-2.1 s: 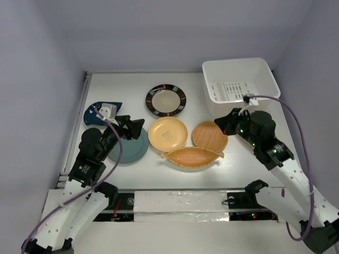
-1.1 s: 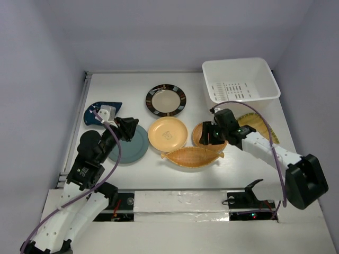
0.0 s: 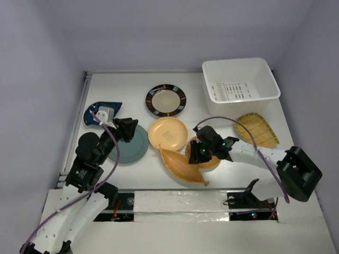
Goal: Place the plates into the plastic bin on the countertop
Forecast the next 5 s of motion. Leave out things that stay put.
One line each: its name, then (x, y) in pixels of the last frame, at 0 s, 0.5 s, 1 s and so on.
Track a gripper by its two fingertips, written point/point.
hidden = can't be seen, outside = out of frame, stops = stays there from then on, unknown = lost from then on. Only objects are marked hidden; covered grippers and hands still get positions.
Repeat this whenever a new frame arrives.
fish-shaped wicker plate: (182, 166) (178, 167) (177, 164) (187, 134) (230, 68) (233, 78) (236, 82) (239, 97) (243, 96) stops
yellow round plate: (168, 134) (169, 132) (170, 133) (170, 133) (170, 133) (170, 133) (170, 133) (170, 133) (170, 133) (171, 133) (179, 122)
robot's left gripper: (133, 118)/(137, 119) (132, 118)/(138, 119) (132, 118)/(137, 119) (127, 117)/(133, 118) (126, 117)/(132, 118) (128, 118)/(134, 120) (127, 118)/(133, 120) stops
robot's right gripper: (189, 163)/(193, 163) (188, 166)/(190, 166) (189, 166)/(189, 166) (193, 139)/(193, 139) (239, 78)/(239, 78) (240, 87)/(240, 87) (242, 90)/(242, 90) (241, 89)/(242, 91) (200, 119)/(200, 119) (187, 130)/(192, 131) (192, 129)/(192, 129)

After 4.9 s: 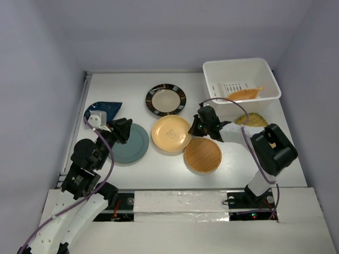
yellow round plate: (172, 133) (208, 80) (234, 84) (232, 89) (232, 90) (232, 90) (232, 90) (232, 90) (232, 90) (232, 90) hidden
teal round plate: (128, 143) (128, 143) (128, 143) (128, 143) (128, 143) (128, 143) (134, 141) (203, 78) (229, 82) (230, 89) (230, 92)
robot's left gripper: (127, 118)/(131, 119) (126, 118)/(132, 119) (126, 118)/(131, 119) (127, 118)/(129, 119) (126, 118)/(128, 118) (126, 118)/(129, 118) (126, 118)/(128, 118) (123, 118)/(127, 119) (123, 119)/(127, 119) (142, 120)/(145, 121) (167, 136)/(171, 137)
robot's right gripper: (190, 131)/(190, 131) (229, 86)/(229, 86) (251, 85)/(254, 87) (199, 94)/(199, 94) (146, 140)/(152, 141) (142, 142)/(145, 144) (147, 143)/(147, 143) (211, 80)/(211, 80) (243, 83)/(243, 83) (242, 82)/(249, 90) (259, 80)/(259, 80)

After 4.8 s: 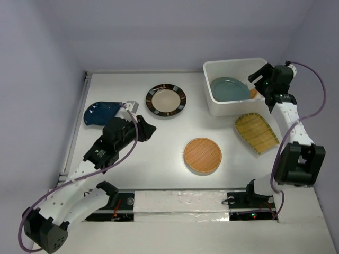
round wicker plate: (203, 155) (203, 155) (203, 155) (201, 151) (192, 136) (193, 119) (196, 103) (227, 72) (238, 81) (234, 88) (234, 88)
robot's left gripper: (153, 127)/(156, 127) (173, 148)/(181, 148) (182, 151)/(188, 150) (190, 149)/(191, 149) (177, 130)/(178, 130) (172, 127)/(173, 127) (158, 123)/(164, 124) (146, 128)/(153, 128) (146, 130)/(152, 128) (144, 126)/(151, 124) (143, 114)/(151, 108)
robot's right gripper: (252, 76)/(261, 86) (238, 97)/(238, 97) (221, 118)/(221, 118) (219, 124)/(220, 125) (211, 129)/(218, 129) (198, 137)/(201, 137) (203, 119)/(203, 119) (246, 67)/(247, 67) (243, 87)/(244, 87) (245, 82)/(254, 89) (235, 98)/(235, 98)

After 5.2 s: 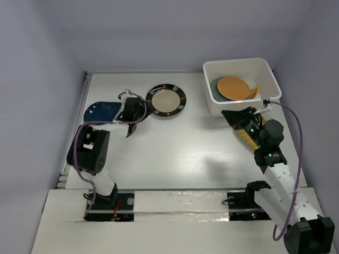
dark-rimmed cream plate: (166, 100) (166, 100) (167, 100) (165, 114) (172, 112) (175, 117) (202, 98) (229, 90) (238, 87) stops
robot's left gripper: (145, 113)/(152, 107) (153, 111)/(157, 108) (154, 107)/(154, 106) (150, 120)/(150, 119) (153, 119)/(154, 118) (153, 120)/(154, 118) (130, 112)/(134, 108) (112, 122)/(117, 116) (100, 132)/(106, 122) (96, 134)/(101, 122) (99, 130)/(102, 124)
robot's right gripper: (223, 109)/(224, 109) (217, 116)/(219, 116) (209, 119)/(214, 119) (187, 126)/(195, 128) (185, 114)/(194, 116) (190, 112)/(190, 112) (234, 83)/(234, 84) (251, 87)/(251, 88) (251, 77)/(258, 87) (261, 66)/(270, 78) (254, 79)/(260, 86)

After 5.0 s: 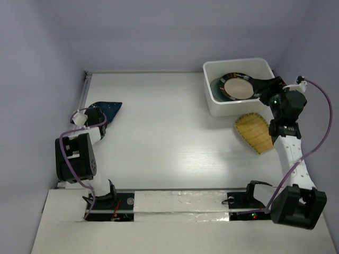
dark blue leaf-shaped plate: (102, 113) (112, 110) (132, 112) (151, 120) (158, 121) (178, 104) (227, 79) (237, 81) (239, 85) stops
robot's left gripper: (99, 130)/(102, 124) (105, 122)/(105, 121) (121, 118)/(122, 117) (136, 124)/(137, 124) (141, 127)/(142, 126) (148, 117)/(153, 117) (179, 132)/(187, 134) (196, 133)/(204, 135) (211, 133)/(219, 136) (221, 134)/(232, 138) (231, 133)/(242, 135)
robot's right gripper: (253, 79)/(260, 86) (234, 94)/(234, 94) (185, 109)/(195, 105) (165, 115)/(177, 111) (164, 117)/(164, 117) (195, 91)/(195, 91) (247, 72)/(248, 72) (247, 84)/(248, 84) (247, 73)/(257, 82) (257, 79)/(258, 80) (250, 98)/(255, 100)

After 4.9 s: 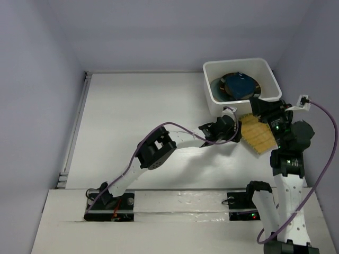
green-edged bamboo tray: (256, 132) (256, 132) (256, 132) (249, 140) (221, 150) (188, 138) (184, 136) (203, 98) (231, 76) (234, 83) (235, 85)
robot's left gripper: (230, 133)/(241, 136) (232, 132)/(243, 131) (237, 131)/(245, 130) (242, 130)/(243, 130) (204, 143)/(205, 143) (170, 126)/(170, 126) (166, 127)/(167, 127) (155, 120)/(163, 120) (123, 120)/(139, 120) (119, 124)/(137, 124) (119, 123)/(138, 123)
robot's right gripper: (251, 96)/(255, 98) (245, 105)/(250, 106) (244, 106)/(248, 107) (245, 108)/(248, 109) (240, 117)/(240, 117) (206, 139)/(214, 143) (196, 138)/(197, 138) (210, 108)/(210, 108) (248, 72)/(248, 72) (249, 83)/(251, 86) (255, 73)/(261, 80)

